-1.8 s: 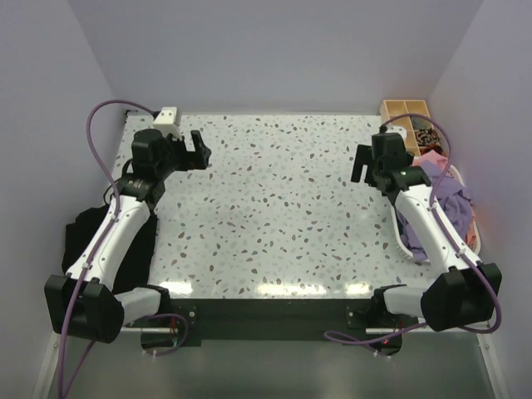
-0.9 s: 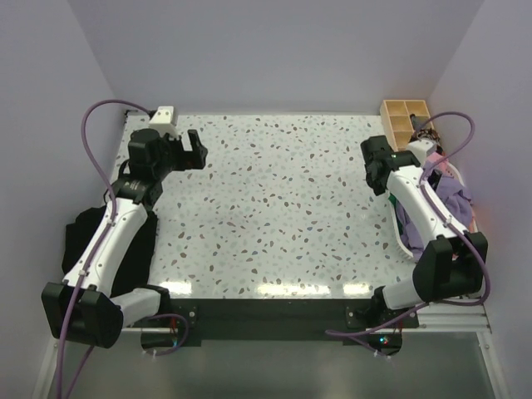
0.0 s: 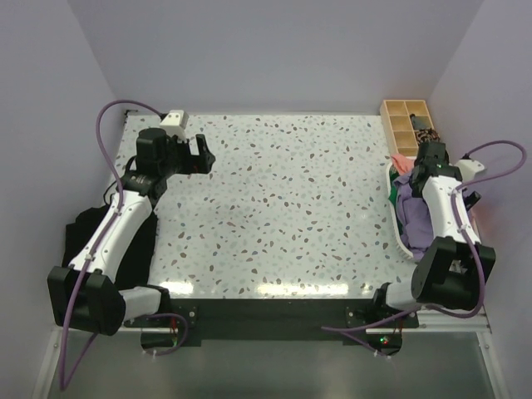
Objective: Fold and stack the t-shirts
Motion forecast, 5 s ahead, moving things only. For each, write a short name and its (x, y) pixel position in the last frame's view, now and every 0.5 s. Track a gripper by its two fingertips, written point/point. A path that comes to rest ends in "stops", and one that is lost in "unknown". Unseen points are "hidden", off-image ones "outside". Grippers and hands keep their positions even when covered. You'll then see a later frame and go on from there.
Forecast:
purple t-shirt: (432, 208) (431, 206) (380, 154) (267, 189) (278, 212) (280, 213) (280, 213) (279, 213) (288, 220) (297, 228) (298, 229)
robot's left gripper: (186, 156)/(214, 157) (188, 158)/(215, 160) (190, 160)/(216, 162) (186, 163)/(213, 163) (194, 178)/(218, 176) (208, 197)/(231, 195) (221, 186)/(242, 184) (238, 192)/(257, 191) (240, 191)/(258, 190) (239, 187)/(258, 187) (276, 161)/(292, 166)
robot's right gripper: (438, 203)/(459, 222) (433, 191)/(434, 191) (378, 107)/(378, 107) (285, 112)/(285, 112) (326, 198)/(330, 198) (298, 194)/(317, 193) (273, 218)/(292, 215) (277, 222)/(277, 221) (335, 222)/(335, 222) (358, 250)/(370, 254) (344, 235)/(366, 240)

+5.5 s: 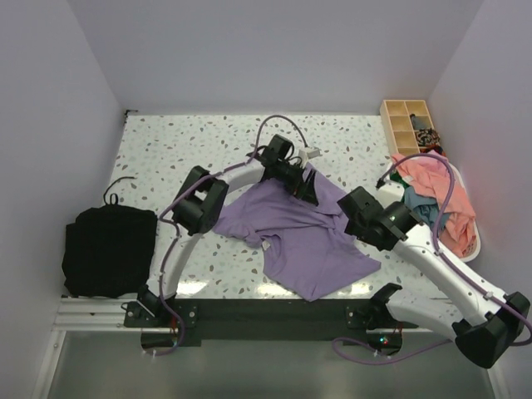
purple t-shirt: (298, 229) (282, 220) (254, 203) (249, 203) (249, 205) stops
robot's left gripper: (309, 197)/(319, 204) (283, 179)/(296, 181) (215, 173)/(234, 166) (209, 188)/(229, 181) (205, 195)/(225, 187) (204, 193)/(225, 186) (204, 193)/(225, 186) (204, 193)/(225, 186) (204, 193)/(225, 186) (204, 183)/(228, 176) (213, 175)/(236, 171)
robot's right gripper: (357, 228)/(379, 237) (341, 238)/(363, 244) (322, 238)/(344, 241) (309, 210)/(329, 209) (315, 203)/(328, 201) (311, 201)/(327, 198) (286, 182)/(302, 180) (291, 189)/(305, 186) (299, 188)/(303, 187) (315, 189)/(315, 189) (327, 183)/(327, 183)

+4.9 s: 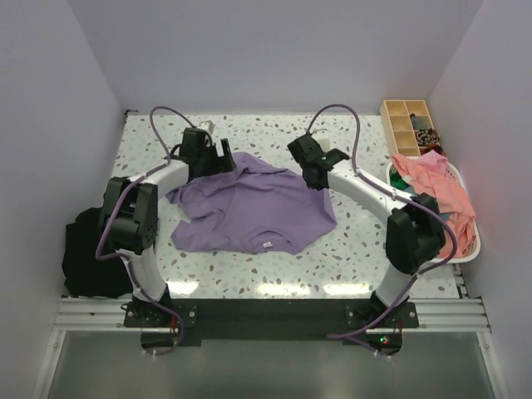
purple t-shirt: (251, 207) (253, 207) (253, 207) (253, 207) (254, 205) (260, 190) (280, 151) (327, 190) (368, 232) (358, 226) (356, 224)
robot's left gripper: (212, 171)/(235, 166) (221, 177)/(246, 180) (216, 171)/(241, 174) (231, 169)/(249, 173) (231, 166)/(231, 166) (212, 99)/(212, 99) (185, 86)/(187, 86) (183, 138)/(185, 143) (245, 173)/(254, 183) (292, 238)/(300, 250) (308, 248)/(316, 258)
robot's right gripper: (324, 181)/(324, 181) (332, 187)/(332, 187) (329, 188)/(329, 188) (328, 189)/(328, 189) (329, 191)/(329, 191) (353, 149)/(353, 149) (424, 85)/(424, 85) (482, 106)/(482, 106) (419, 110)/(419, 110) (399, 113)/(399, 113) (391, 120)/(391, 120)

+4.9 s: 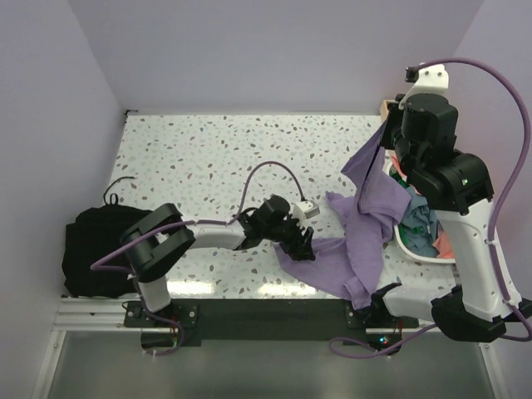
purple t-shirt: (356, 224) (357, 224) (330, 216) (328, 216) (327, 216) (327, 216) (327, 216) (322, 208) (308, 199) (289, 208) (275, 223)
robot's left gripper: (307, 247)/(315, 258) (308, 240)/(317, 248) (261, 201)/(275, 206) (284, 204)/(299, 215) (297, 237)/(311, 246) (312, 241)/(325, 249) (324, 246)/(325, 247) (304, 216)/(304, 216) (238, 158)/(238, 158) (186, 153)/(186, 153) (243, 167)/(243, 167)
robot's right gripper: (391, 119)/(391, 119) (391, 119)/(391, 119) (386, 123)/(386, 123) (383, 124)/(383, 124) (381, 124)/(381, 124) (380, 127)/(380, 127) (379, 128)/(379, 128) (383, 129)/(383, 129) (404, 132)/(404, 132) (443, 133)/(443, 133) (392, 118)/(392, 118)

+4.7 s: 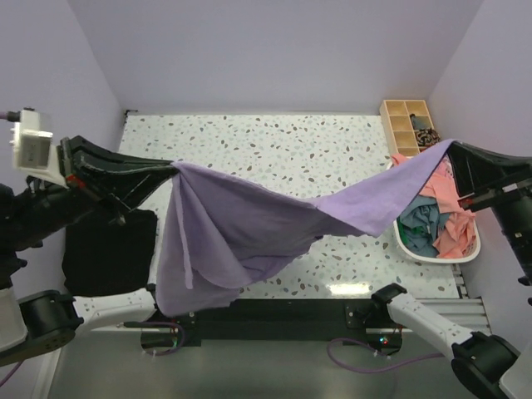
purple t-shirt: (270, 224) (279, 221) (277, 204) (272, 194) (268, 186) (268, 186) (269, 189) (269, 190) (269, 190) (267, 186) (265, 184)
robot's left gripper: (181, 163)/(181, 163) (240, 164)/(240, 164) (227, 129)/(227, 129) (186, 131)/(207, 134) (210, 158)/(228, 157) (216, 161)/(231, 158) (186, 156)/(202, 155) (174, 132)/(191, 133) (220, 164)/(231, 161) (211, 162)/(224, 160) (176, 152)/(192, 153)
robot's right gripper: (448, 134)/(448, 134) (344, 117)/(344, 117) (329, 115)/(329, 115) (316, 129)/(339, 129) (312, 154)/(334, 155) (301, 184)/(320, 185) (323, 193)/(345, 195) (325, 167)/(348, 168) (314, 163)/(336, 165) (317, 191)/(339, 192) (323, 188)/(345, 189)

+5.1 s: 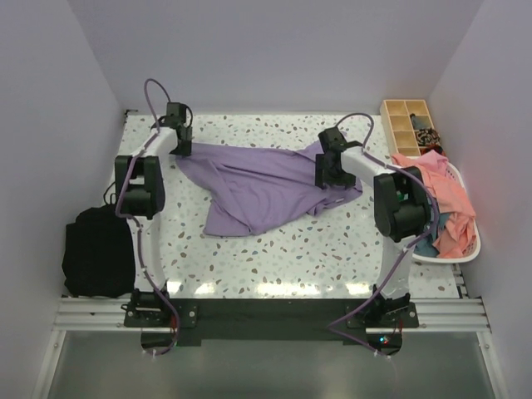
robot's left gripper: (166, 153)/(182, 154) (204, 148)/(222, 147) (237, 212)/(254, 211) (236, 220)/(253, 216) (239, 227)/(245, 225) (212, 192)/(212, 192) (188, 193)/(189, 193) (187, 194)/(187, 194) (179, 173)/(179, 173) (175, 199)/(176, 199) (185, 182)/(185, 182)
robot's right gripper: (324, 186)/(346, 187) (323, 169)/(346, 171) (324, 185)/(347, 188) (324, 188)/(347, 191) (324, 190)/(346, 193) (317, 212)/(337, 216) (313, 215)/(324, 219) (313, 208)/(313, 209) (329, 177)/(329, 177) (347, 203)/(347, 203) (327, 163)/(330, 163)

